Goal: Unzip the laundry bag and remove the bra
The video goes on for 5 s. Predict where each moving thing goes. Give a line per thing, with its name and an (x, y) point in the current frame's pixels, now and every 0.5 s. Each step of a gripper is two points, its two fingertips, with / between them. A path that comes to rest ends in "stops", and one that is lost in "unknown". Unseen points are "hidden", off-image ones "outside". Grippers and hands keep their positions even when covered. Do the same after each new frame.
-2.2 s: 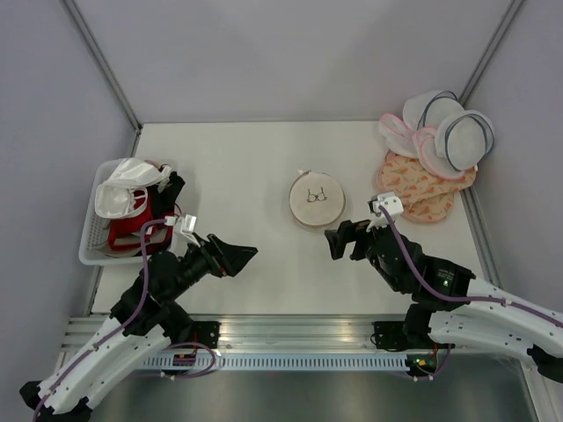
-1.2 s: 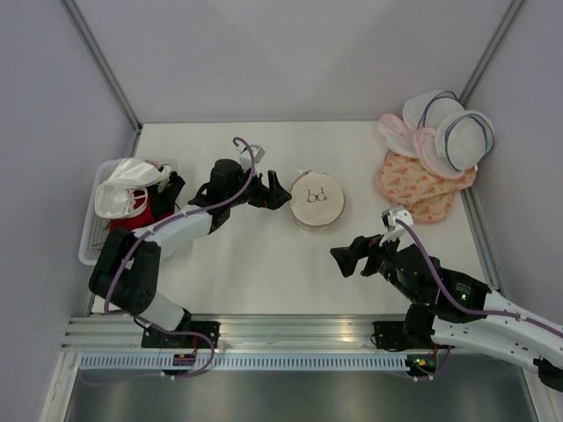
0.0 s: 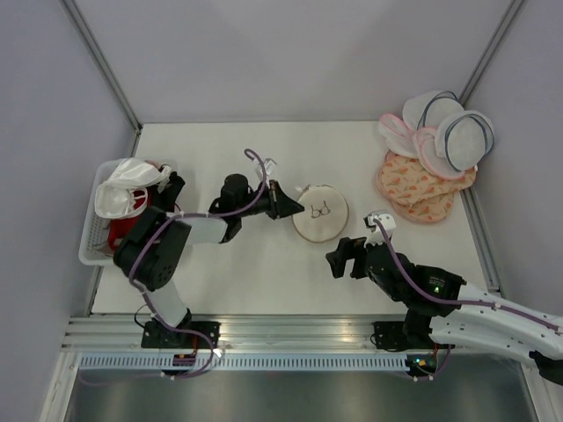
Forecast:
round cream mesh laundry bag: (320, 214) (314, 229) (299, 237) (304, 241) (311, 245) (315, 247) (313, 264) (308, 280) (307, 285) (302, 258) (295, 245)
robot's left gripper: (305, 208)/(305, 208) (294, 239)/(294, 239) (282, 243)/(282, 243) (288, 248)/(288, 248) (294, 255)/(294, 255) (285, 256)/(296, 258) (267, 259)/(283, 271) (280, 266)/(291, 286) (299, 301)/(299, 302) (292, 265)/(293, 265) (301, 241)/(301, 241)
robot's right gripper: (327, 255)/(355, 249) (317, 256)/(343, 254) (319, 267)/(332, 273) (315, 262)/(319, 270) (317, 263)/(317, 263) (325, 256)/(325, 256) (325, 275)/(325, 275) (327, 289)/(327, 289) (327, 287)/(327, 287) (329, 268)/(348, 257) (313, 271)/(327, 264)

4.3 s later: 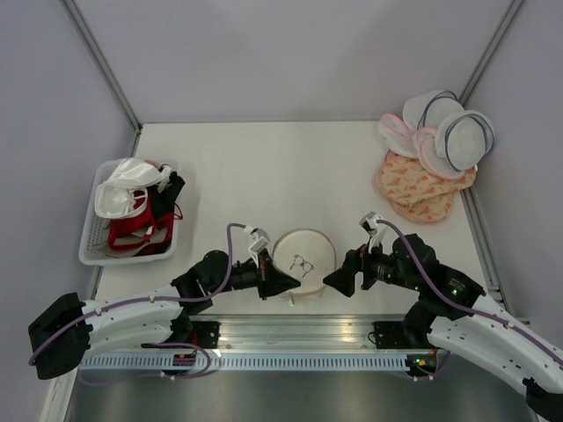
round cream mesh laundry bag: (304, 263) (298, 250) (292, 237) (290, 236) (293, 242) (306, 243) (310, 229) (307, 234) (303, 235) (297, 241) (301, 240)
robot's left gripper: (300, 281)/(300, 282) (293, 250)/(294, 250) (300, 243)/(301, 243) (304, 247)/(304, 247) (291, 257)/(292, 258) (305, 274)/(306, 274) (282, 229)/(305, 238) (260, 246)/(282, 243) (288, 254)/(299, 250) (288, 250)/(288, 250) (294, 258)/(294, 258)
robot's right gripper: (324, 279)/(342, 265) (320, 269)/(340, 261) (304, 268)/(316, 261) (308, 263)/(308, 263) (326, 258)/(326, 258) (343, 246)/(343, 246) (345, 247)/(345, 247) (310, 268)/(310, 268) (294, 267)/(294, 267) (305, 274)/(305, 274) (335, 244)/(335, 244)

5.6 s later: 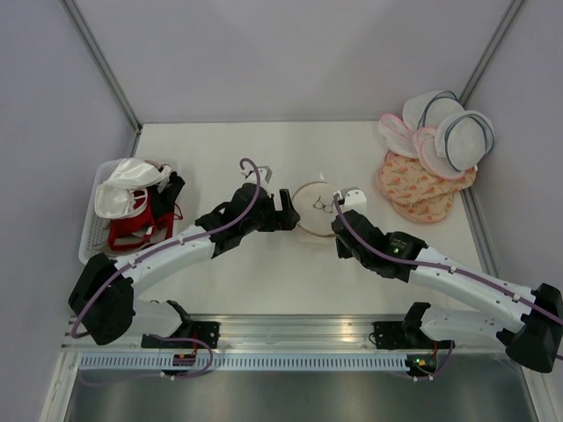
round cream mesh laundry bag: (317, 214) (304, 227) (300, 231) (297, 235) (309, 223) (307, 219) (301, 223) (304, 226) (305, 229) (308, 233) (307, 234)
robot's left gripper: (272, 217)/(299, 217) (270, 243)/(290, 236) (287, 248)/(289, 247) (286, 249)/(286, 249) (298, 223)/(298, 223) (274, 226)/(294, 221) (282, 250)/(298, 243) (291, 244)/(291, 244) (281, 247)/(295, 238) (273, 224)/(294, 217) (285, 220)/(285, 220)
robot's right gripper: (339, 239)/(339, 239) (302, 258)/(302, 258) (292, 262)/(292, 262) (322, 262)/(322, 262) (341, 236)/(341, 236) (323, 245)/(323, 245) (298, 251)/(298, 251) (304, 257)/(304, 257) (318, 258)/(318, 258) (337, 258)/(337, 258) (342, 255)/(342, 255)

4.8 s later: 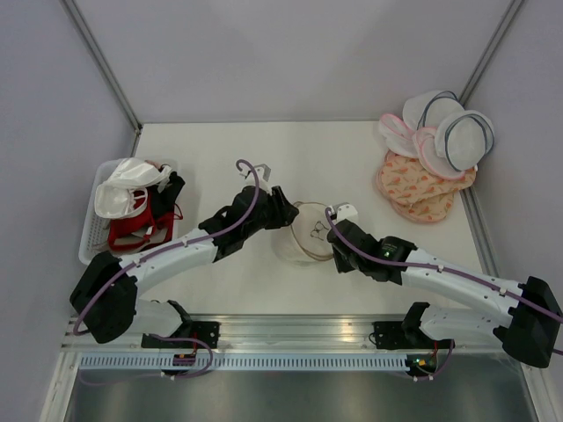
robot's left gripper: (286, 212)/(298, 210) (277, 222)/(277, 222) (279, 237)/(279, 237) (285, 237)/(285, 237) (283, 241)/(283, 241) (280, 247)/(280, 247) (284, 255)/(284, 255) (279, 238)/(291, 236) (317, 252)/(330, 258) (301, 241)/(315, 247) (289, 235)/(313, 243)
robot's right gripper: (338, 258)/(338, 258) (348, 252)/(348, 252) (348, 246)/(380, 247) (312, 237)/(312, 237) (343, 230)/(343, 230) (318, 244)/(335, 243) (323, 252)/(335, 252) (331, 250)/(331, 250) stops

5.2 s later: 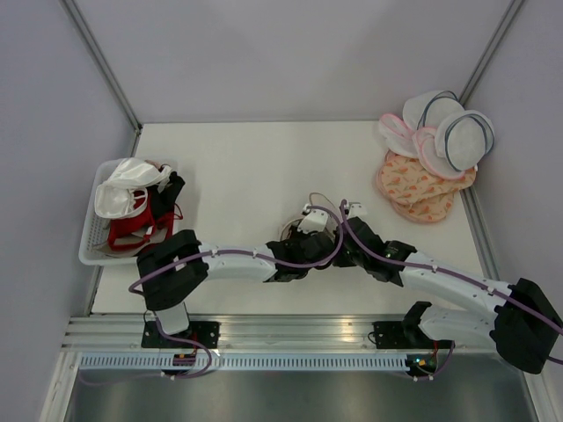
round cream mesh laundry bag: (309, 235) (306, 245) (295, 262) (295, 252) (295, 249) (295, 249) (295, 248) (295, 248) (290, 249) stops
peach satin bra: (303, 239) (312, 229) (276, 223) (253, 194) (215, 149) (153, 131) (132, 154) (136, 181) (130, 186) stops
robot's left gripper: (302, 239)/(304, 239) (309, 238)/(309, 238) (262, 219)/(262, 219) (232, 178)/(232, 178) (215, 124)/(215, 124) (129, 105)/(129, 105) (98, 169)/(98, 169) (103, 191)/(119, 162) (190, 192)/(208, 187) (273, 225)/(298, 233) (279, 231)/(301, 238)
robot's right gripper: (331, 254)/(331, 254) (334, 253)/(334, 253) (335, 252)/(335, 252) (337, 252)/(337, 252) (337, 254)/(337, 254) (337, 254)/(337, 254) (333, 257)/(333, 257) (332, 256)/(332, 256) (330, 252)/(330, 252) (321, 240)/(321, 240) (323, 241)/(323, 241)

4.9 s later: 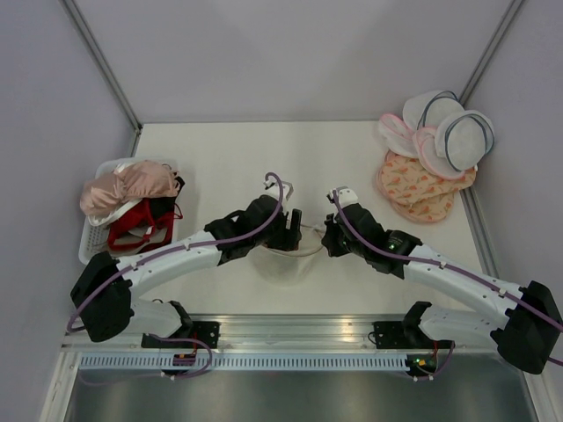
round cream mesh laundry bag: (288, 251) (288, 251) (289, 252) (293, 246) (300, 236) (304, 234) (303, 234) stops
pink bra with black trim: hidden hidden hidden hidden (300, 227) (270, 196) (193, 128) (120, 128) (111, 173) (107, 174) (97, 174)
robot's left gripper: (277, 228)/(300, 236) (282, 237)/(296, 242) (278, 244)/(302, 252) (294, 246)/(294, 246) (302, 227)/(302, 227) (284, 196)/(284, 196) (198, 121)/(198, 121) (114, 120)/(114, 120) (109, 183)/(109, 183) (109, 186)/(123, 160) (212, 198)/(233, 189)
robot's right gripper: (323, 241)/(323, 241) (325, 240)/(325, 240) (326, 240)/(326, 240) (327, 240)/(327, 240) (331, 238)/(331, 238) (335, 239)/(335, 239) (344, 242)/(344, 242) (341, 243)/(341, 243) (340, 247)/(340, 247) (338, 248)/(338, 248) (325, 247)/(325, 247)

